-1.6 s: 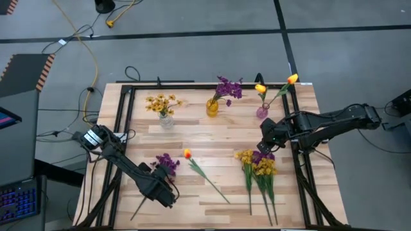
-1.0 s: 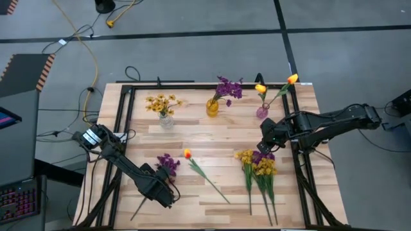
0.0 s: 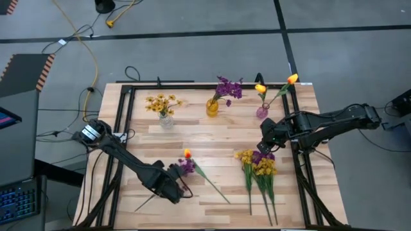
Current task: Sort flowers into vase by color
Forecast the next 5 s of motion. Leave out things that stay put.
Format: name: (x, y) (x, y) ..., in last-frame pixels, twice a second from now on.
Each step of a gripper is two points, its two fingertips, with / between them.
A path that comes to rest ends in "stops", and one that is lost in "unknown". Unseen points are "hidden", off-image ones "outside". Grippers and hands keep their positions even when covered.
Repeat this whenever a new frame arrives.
purple flower sprig: (173, 180) (189, 168) (206, 157) (218, 142) (220, 127) (215, 106) (212, 84) (213, 77) (214, 75) stops
robot's left gripper: (172, 181)/(172, 181) (195, 165)/(195, 166) (208, 154)/(209, 154) (226, 140)/(226, 141) (221, 121)/(221, 121) (217, 99)/(217, 99) (216, 87)/(216, 87) (215, 77)/(216, 77) (216, 75)/(216, 75) (218, 77)/(218, 77) (219, 79)/(219, 79)

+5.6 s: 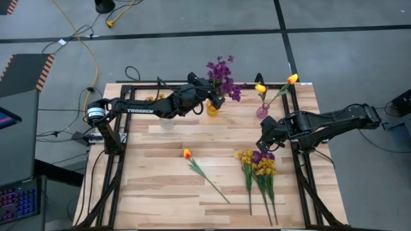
robot's left gripper: (217, 79)/(221, 83) (215, 81)/(220, 86) (210, 84)/(214, 89) (207, 84)/(211, 90) (202, 88)/(205, 95) (187, 100)/(190, 107) (174, 110)/(177, 117) (177, 132)/(179, 139) (184, 141)/(185, 148) stops
robot's right gripper: (261, 140)/(263, 137) (261, 140)/(263, 137) (261, 140)/(263, 137) (261, 140)/(263, 137) (261, 141)/(263, 138) (262, 145)/(264, 142) (259, 148)/(264, 142) (250, 157)/(254, 152) (253, 169)/(257, 165) (253, 184)/(259, 180) (249, 189)/(256, 185)

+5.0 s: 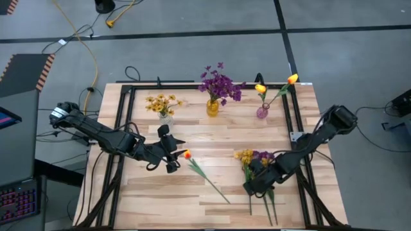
yellow flower sprig: (247, 174) (247, 174) (245, 173) (241, 168) (235, 159) (230, 151) (229, 149) (227, 147) (226, 146) stops
robot's left gripper: (185, 143)/(187, 150) (186, 143)/(188, 150) (186, 143)/(188, 150) (186, 143)/(188, 150) (188, 144)/(191, 153) (196, 144)/(198, 154) (205, 143)/(206, 155) (216, 143)/(218, 156) (229, 147)/(230, 159) (230, 142)/(231, 153) (230, 148)/(231, 149)
robot's right gripper: (249, 189)/(256, 185) (247, 190)/(254, 186) (251, 188)/(253, 186) (249, 189)/(250, 188) (243, 176)/(243, 175) (232, 163)/(233, 162) (225, 157)/(226, 155) (224, 156)/(224, 154) stops

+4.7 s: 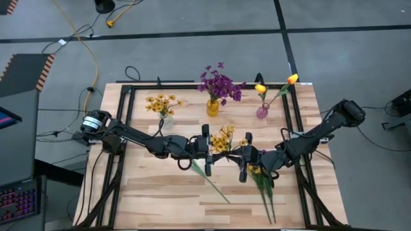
yellow flower sprig: (225, 144) (222, 144) (208, 136) (179, 125) (166, 125) (155, 125) (157, 121) (162, 121) (169, 122) (165, 120) (160, 119)
robot's left gripper: (230, 144)/(231, 152) (230, 147)/(230, 148) (218, 135)/(218, 135) (183, 120)/(183, 120) (160, 122)/(160, 122) (160, 120)/(160, 120) (159, 114)/(159, 114) (164, 117)/(164, 117) (173, 114)/(173, 114) (169, 112)/(169, 112) (167, 112)/(167, 112)
robot's right gripper: (224, 155)/(224, 153) (222, 154)/(223, 150) (224, 156)/(226, 145) (228, 154)/(229, 143) stops

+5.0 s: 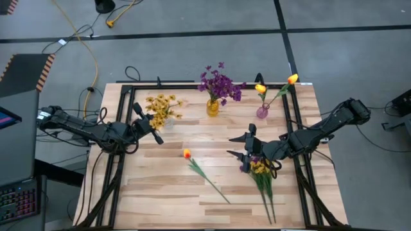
yellow flower sprig: (160, 119) (160, 116) (161, 114) (162, 112) stops
robot's left gripper: (167, 112)/(167, 112) (167, 113)/(167, 113) (166, 111)/(166, 111) (166, 110)/(166, 110) (170, 111)/(170, 111) (168, 109)/(168, 109) (166, 110)/(166, 110) (167, 111)/(167, 111) (166, 109)/(170, 112) (166, 108)/(170, 111) (163, 106)/(169, 110)

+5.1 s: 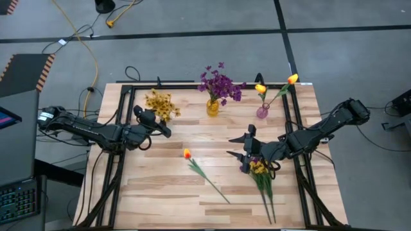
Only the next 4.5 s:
robot's left gripper: (163, 106)/(170, 111) (162, 104)/(169, 109) (158, 102)/(165, 108) (159, 104)/(167, 112) (160, 105)/(169, 115) (161, 105)/(169, 117) (160, 109)/(167, 121) (154, 106)/(161, 119) (150, 110)/(154, 123) (151, 119)/(154, 132)
robot's right gripper: (227, 152)/(229, 141) (227, 152)/(229, 141) (227, 152)/(229, 141) (227, 152)/(229, 141) (227, 152)/(229, 141) (227, 152)/(229, 141) (227, 152)/(229, 141) (227, 152)/(229, 141) (232, 151)/(234, 141) (242, 150)/(245, 141)

